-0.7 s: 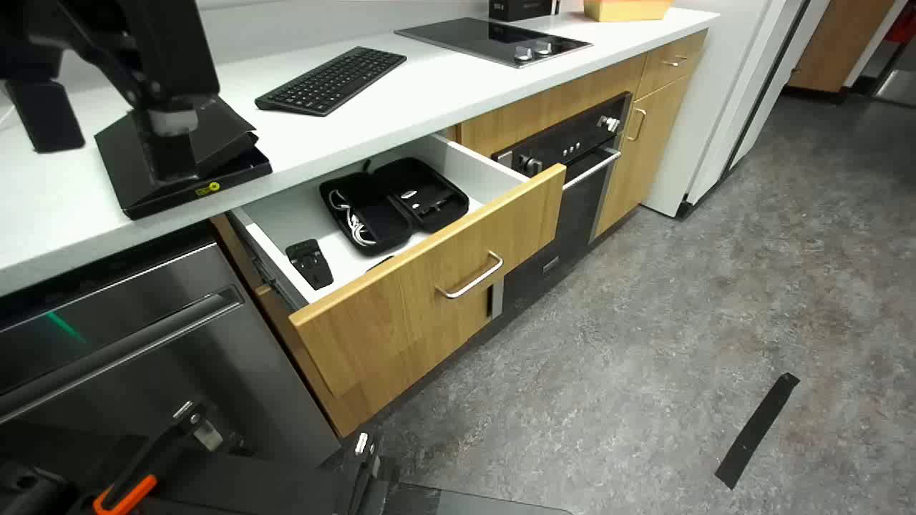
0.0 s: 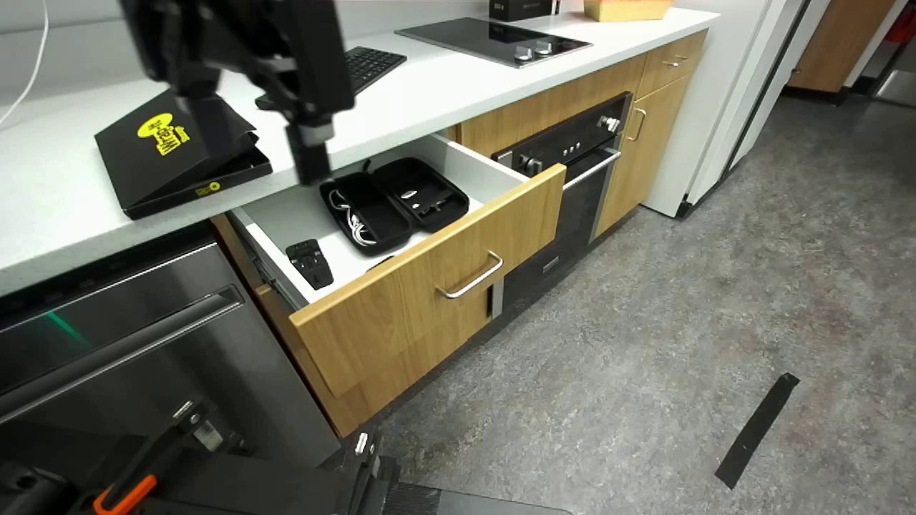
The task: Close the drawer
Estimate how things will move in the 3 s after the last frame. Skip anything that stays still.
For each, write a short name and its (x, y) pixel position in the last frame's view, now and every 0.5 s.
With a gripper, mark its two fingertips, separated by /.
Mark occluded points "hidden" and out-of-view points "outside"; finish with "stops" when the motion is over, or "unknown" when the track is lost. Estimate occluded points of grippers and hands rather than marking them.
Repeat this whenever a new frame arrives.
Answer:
wooden drawer with metal handle: (404, 249) (404, 249) (404, 249) (404, 249) (393, 242) (365, 222) (346, 207)
black robot gripper: (222, 154)/(313, 182) (381, 180)/(462, 218) (489, 205)/(556, 249) (519, 234)/(566, 276) (519, 254)/(552, 290) (475, 233)/(505, 263) (447, 212)/(477, 240)

